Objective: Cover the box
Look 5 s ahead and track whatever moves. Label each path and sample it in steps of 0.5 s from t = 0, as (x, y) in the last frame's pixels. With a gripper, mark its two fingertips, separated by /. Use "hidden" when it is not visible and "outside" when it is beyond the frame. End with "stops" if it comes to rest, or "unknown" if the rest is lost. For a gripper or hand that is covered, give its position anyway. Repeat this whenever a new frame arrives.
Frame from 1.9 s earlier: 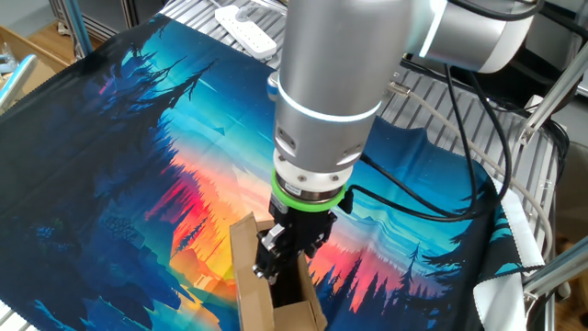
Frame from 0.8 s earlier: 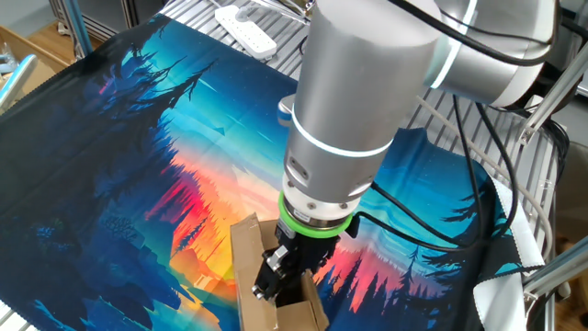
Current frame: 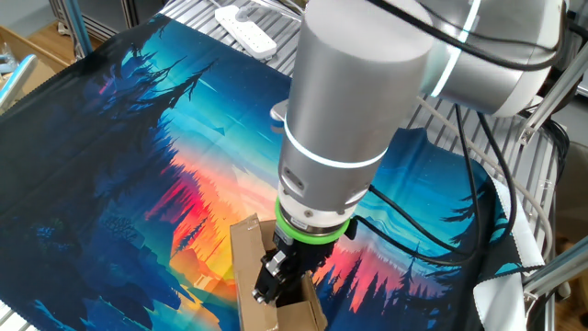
black two-finger gripper: (267, 304)/(301, 280) (267, 305)/(301, 281) (267, 310)/(301, 286) (269, 309)/(302, 285) (270, 310)/(302, 286) (272, 309)/(303, 285) (274, 308)/(303, 284) (275, 308)/(300, 283) (276, 306)/(297, 281) (278, 311)/(299, 282) (287, 321)/(303, 290)

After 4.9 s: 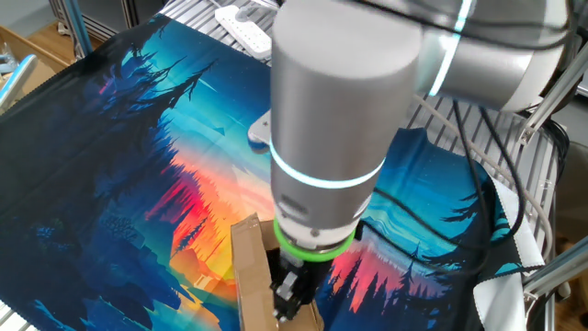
black two-finger gripper: (285, 320)/(302, 290) (297, 327)/(308, 294) (308, 325)/(314, 290) (324, 329)/(326, 297) (323, 326)/(324, 291) (318, 329)/(320, 295) (329, 313)/(326, 279) (326, 307)/(317, 275) (313, 313)/(301, 280) (306, 322)/(294, 289) (306, 329)/(296, 310)

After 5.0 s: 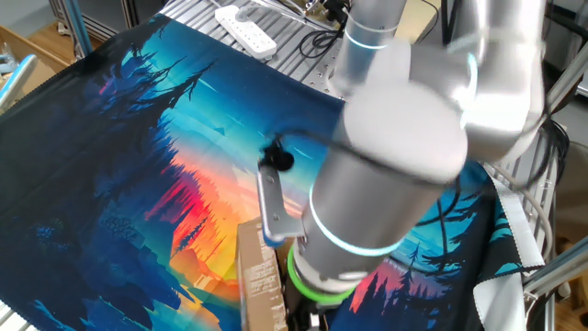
black two-finger gripper: (306, 329)/(296, 310) (305, 329)/(299, 303) (302, 321)/(299, 289) (302, 310)/(300, 278) (303, 305)/(306, 273) (294, 306)/(304, 275) (289, 295)/(314, 271) (285, 306)/(317, 284) (280, 323)/(314, 300) (282, 322)/(315, 297) (285, 317)/(317, 291)

